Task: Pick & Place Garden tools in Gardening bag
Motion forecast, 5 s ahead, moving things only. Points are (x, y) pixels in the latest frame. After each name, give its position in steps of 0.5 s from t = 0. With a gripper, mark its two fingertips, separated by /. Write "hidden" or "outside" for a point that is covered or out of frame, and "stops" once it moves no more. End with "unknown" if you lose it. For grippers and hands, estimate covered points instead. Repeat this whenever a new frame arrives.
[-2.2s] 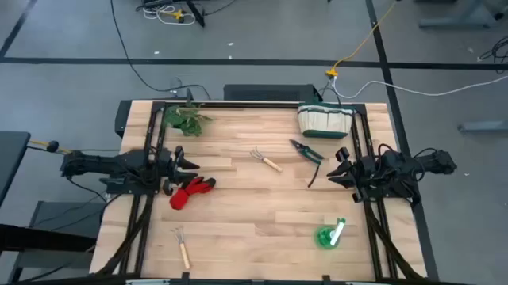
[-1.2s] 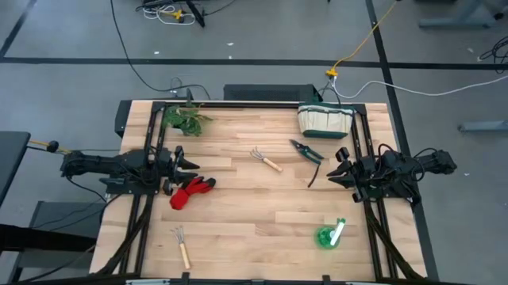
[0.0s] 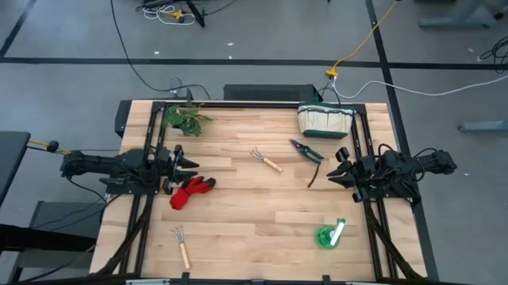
robot's right gripper: (328, 179)/(327, 176) (342, 167)/(341, 163) (339, 128)/(340, 126) (327, 109)/(330, 107) (331, 102)/(333, 101) (330, 105)/(339, 100) (332, 101)/(343, 96) (330, 100)/(339, 95) (331, 95)/(340, 91) (331, 94)/(339, 90) (338, 93)/(341, 92)

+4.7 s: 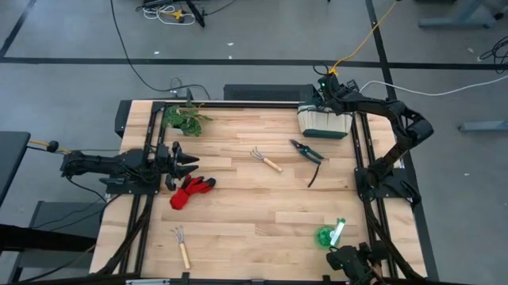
cream and green gardening bag: (325, 120) (327, 121) (327, 121) (327, 121) (328, 121) (328, 121) (328, 121) (329, 123) (329, 123) (322, 116) (314, 109)
robot's right gripper: (333, 93)/(338, 91) (336, 96)/(339, 94) (338, 98)/(342, 96) (336, 101)/(343, 97) (336, 103)/(343, 99) (336, 106)/(343, 102) (336, 106)/(343, 102) (338, 109)/(342, 107) (339, 110)/(340, 110) (331, 97)/(331, 97) (320, 93)/(320, 93)

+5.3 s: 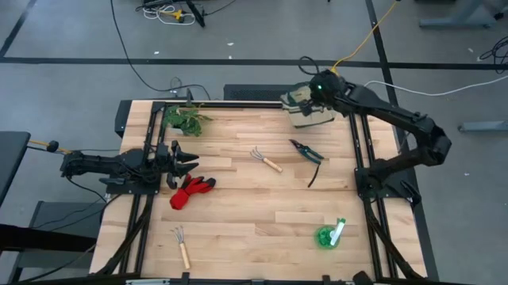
cream and green gardening bag: (310, 105) (287, 127) (273, 139) (260, 170) (255, 189) (250, 190) (249, 195) (247, 190) (243, 186) (246, 191) (255, 199)
robot's right gripper: (313, 94)/(313, 94) (294, 100)/(294, 100) (277, 121)/(277, 121) (266, 152)/(266, 152) (261, 171)/(261, 171) (253, 175)/(253, 175) (253, 181)/(253, 181) (253, 175)/(253, 175) (249, 168)/(249, 168) (251, 174)/(251, 174) (266, 180)/(266, 180)

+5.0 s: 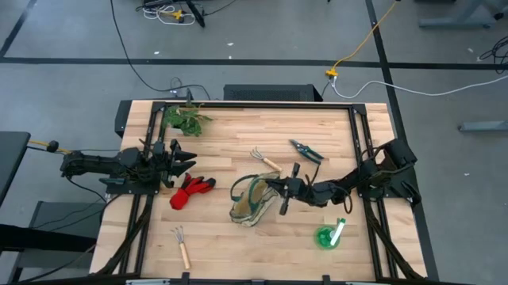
robot's left gripper: (197, 156)/(196, 162) (197, 156)/(196, 162) (197, 158)/(195, 163) (208, 160)/(206, 166) (226, 173)/(227, 178) (239, 180)/(241, 186) (244, 189)/(247, 194) stops
robot's right gripper: (266, 180)/(266, 180) (268, 187)/(268, 187) (270, 193)/(270, 192) (271, 198)/(271, 197) (271, 201)/(272, 200) stops

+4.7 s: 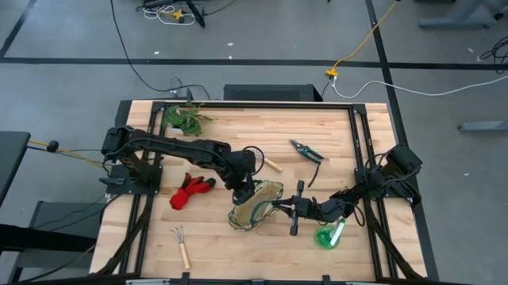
cream and green gardening bag: (255, 204) (255, 204) (255, 204) (255, 204) (255, 202) (253, 199) (252, 197) stops
robot's left gripper: (244, 193)/(248, 198) (245, 189)/(250, 196) (245, 190)/(250, 196) (245, 190)/(248, 194) (246, 189)/(247, 189) (244, 185)/(244, 185) (240, 178)/(240, 178) (238, 172)/(238, 172) (237, 170)/(237, 170) (241, 174)/(241, 174) (241, 174)/(242, 175)

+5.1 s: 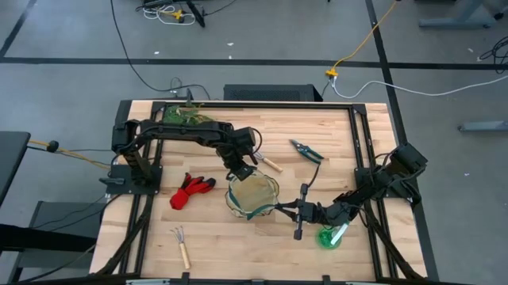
robot's left gripper: (241, 174)/(242, 175) (241, 175)/(242, 176) (239, 175)/(244, 180) (246, 156)/(250, 163) (256, 145)/(257, 157) (232, 149)/(233, 163) (224, 154)/(225, 168) stops
robot's right gripper: (275, 208)/(276, 206) (275, 208)/(276, 205) (275, 208)/(276, 205) (275, 207)/(276, 205) (275, 207)/(276, 205) (275, 207)/(276, 205) (276, 204)/(276, 202) (277, 198)/(278, 196) (276, 200)/(280, 192) (282, 202)/(287, 190) (302, 194)/(309, 182)

